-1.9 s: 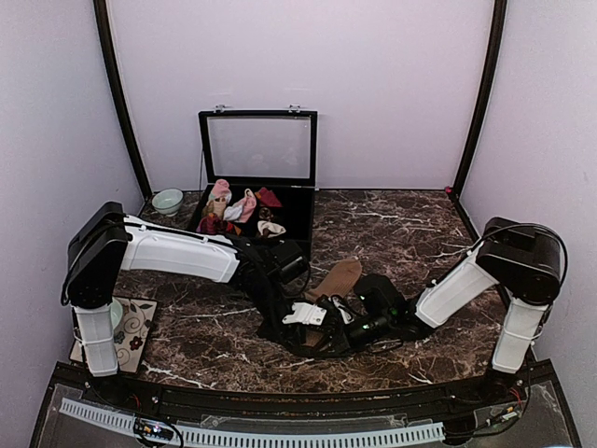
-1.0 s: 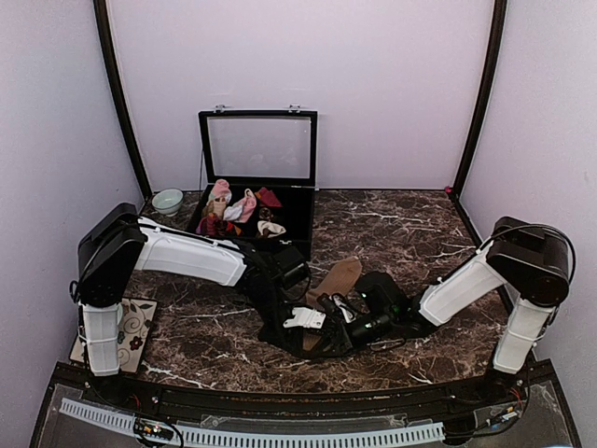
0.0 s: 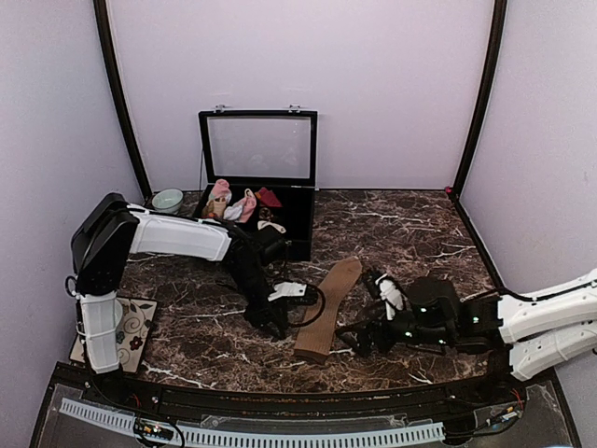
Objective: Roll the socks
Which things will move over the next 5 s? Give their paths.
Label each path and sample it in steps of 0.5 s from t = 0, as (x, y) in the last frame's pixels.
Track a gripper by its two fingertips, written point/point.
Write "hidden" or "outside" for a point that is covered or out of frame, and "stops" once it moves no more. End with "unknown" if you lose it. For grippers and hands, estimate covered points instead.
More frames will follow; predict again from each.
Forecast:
brown ribbed sock: (325, 308) (325, 308) (325, 308) (325, 308) (324, 307) (323, 304) (323, 302) (323, 302) (325, 301) (330, 296) (332, 293)
robot's left gripper: (287, 328)/(284, 338) (294, 300)/(291, 316) (260, 251)/(271, 273) (229, 226)/(247, 243) (215, 222)/(232, 244) (274, 300)/(266, 329) (297, 334)/(288, 353) (301, 335)/(297, 346) (298, 341)/(298, 343) (298, 333)/(298, 334) (308, 332)/(308, 332)
robot's right gripper: (337, 332)/(362, 311) (354, 323)/(380, 301) (322, 367)/(330, 345) (315, 365)/(318, 354) (311, 357)/(311, 357) (313, 347)/(313, 347) (311, 351)/(311, 351) (312, 352)/(312, 352) (313, 349)/(317, 349) (323, 355)/(330, 348) (309, 370)/(314, 353)

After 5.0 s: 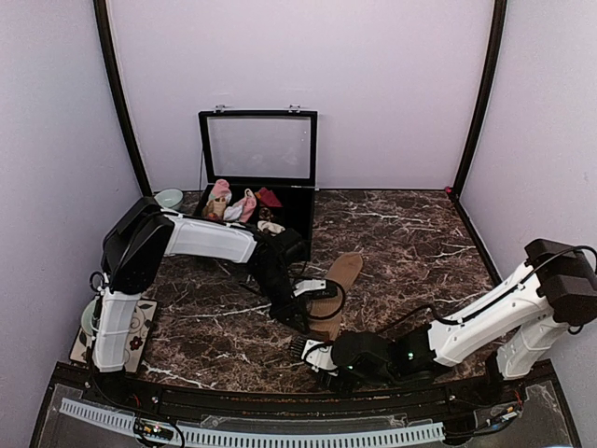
brown ribbed sock: (332, 293) (333, 292) (334, 291) (335, 290) (336, 294) (336, 298) (337, 301) (337, 302) (337, 303) (337, 303) (336, 307)
robot's left gripper: (307, 332)/(307, 332) (309, 333)/(309, 334) (310, 335)/(310, 335) (307, 329)/(307, 334) (281, 302)/(280, 311) (302, 336)/(296, 348) (313, 342)/(307, 352) (315, 341)/(309, 351) (314, 341)/(314, 343) (306, 347)/(305, 348) (308, 352)/(308, 353)
robot's right gripper: (308, 371)/(314, 354) (316, 353)/(320, 338) (319, 348)/(323, 336) (318, 341)/(318, 341) (318, 346)/(318, 346) (324, 351)/(324, 351) (325, 352)/(325, 352) (327, 353)/(327, 353) (326, 352)/(329, 352) (338, 359)/(349, 351) (357, 341)/(385, 322)

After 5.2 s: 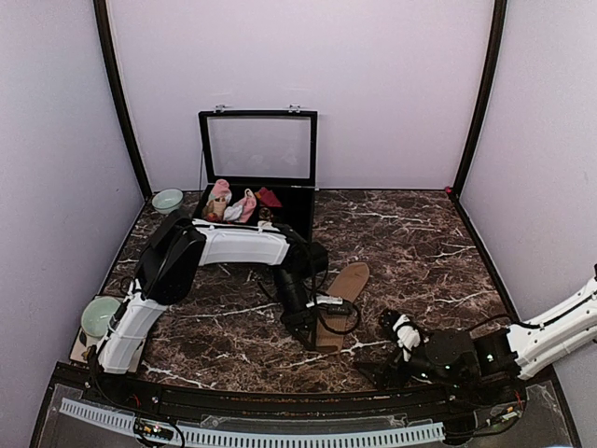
robot's left gripper: (312, 349)/(312, 350) (313, 350)/(313, 350) (313, 351)/(313, 351) (312, 352)/(312, 352) (309, 342)/(308, 345) (295, 324)/(291, 332) (317, 338)/(311, 349) (321, 339)/(316, 349) (321, 345)/(321, 346) (317, 349)/(317, 350) (304, 352)/(304, 353)
robot's right gripper: (354, 364)/(378, 333) (323, 376)/(331, 348) (319, 358)/(321, 349) (320, 359)/(323, 348) (320, 355)/(320, 355) (329, 352)/(329, 352) (333, 350)/(333, 350) (334, 350)/(334, 350) (333, 347)/(336, 348) (335, 348)/(360, 337) (369, 337)/(397, 327)

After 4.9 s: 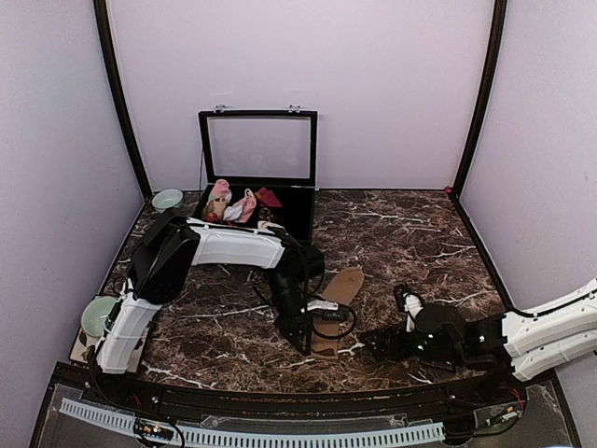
robot's left gripper: (306, 353)/(305, 354) (304, 344)/(304, 344) (305, 343)/(305, 343) (304, 342)/(305, 343) (284, 319)/(284, 325) (300, 328)/(295, 340) (314, 329)/(309, 341) (322, 333)/(321, 335) (309, 342)/(308, 343) stops
robot's right gripper: (362, 336)/(391, 327) (343, 370)/(361, 338) (315, 358)/(318, 343) (316, 349)/(317, 342) (319, 345)/(320, 344) (322, 344)/(322, 343) (323, 342)/(323, 342) (320, 338)/(334, 332) (347, 344)/(374, 328) (361, 337)/(385, 317) (327, 367)/(333, 346)

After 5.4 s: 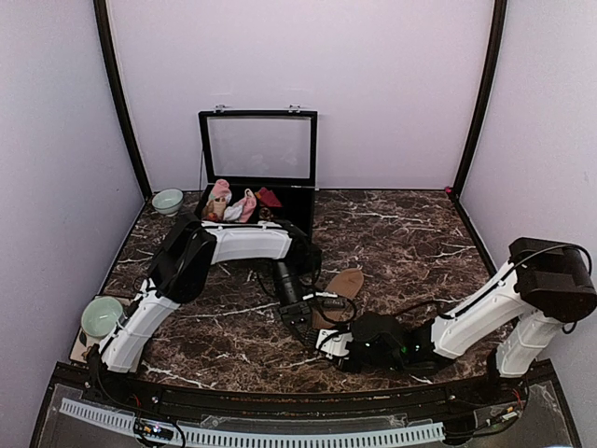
robot's left gripper: (306, 344)/(306, 345) (301, 342)/(300, 346) (302, 316)/(298, 328) (315, 321)/(310, 336) (313, 327)/(308, 340) (315, 330)/(313, 334) (315, 332)/(314, 333) (316, 330)/(316, 331) (315, 329)/(315, 331) (312, 331)/(312, 333) (289, 304)/(289, 310)
robot's right gripper: (319, 347)/(322, 333) (317, 341)/(317, 340) (322, 336)/(322, 335) (322, 337)/(322, 337) (321, 337)/(321, 337) (322, 338)/(326, 336) (350, 344)/(355, 339) (325, 347)/(330, 334) (326, 345)/(329, 331) (320, 334)/(322, 325) (312, 330)/(312, 330)

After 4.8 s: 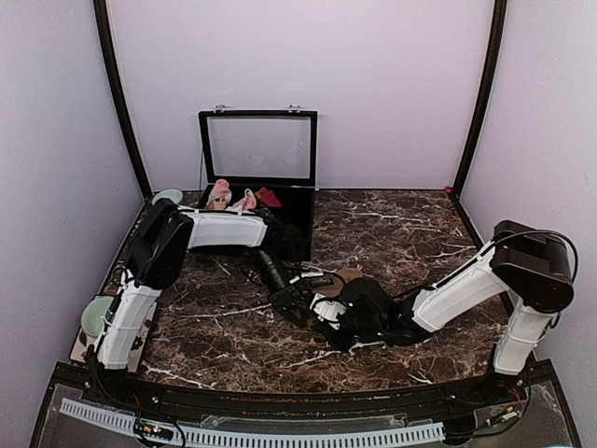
brown ribbed sock: (328, 297) (318, 301) (316, 304) stops
robot's left gripper: (301, 323)/(301, 326) (278, 285)/(279, 294) (257, 254)/(261, 277) (289, 324)/(282, 344) (299, 329)/(293, 348) (298, 326)/(293, 341) (304, 327)/(301, 340) (296, 326)/(293, 341) (298, 331)/(295, 346) (300, 334)/(299, 337) (298, 331)/(298, 332)
robot's right gripper: (315, 329)/(315, 327) (311, 334)/(311, 333) (310, 338)/(310, 338) (308, 343)/(308, 343) (308, 342)/(308, 343) (308, 343)/(309, 343) (309, 342)/(309, 342) (310, 342)/(310, 342) (309, 342)/(310, 342) (310, 339)/(316, 339) (340, 333)/(357, 324)

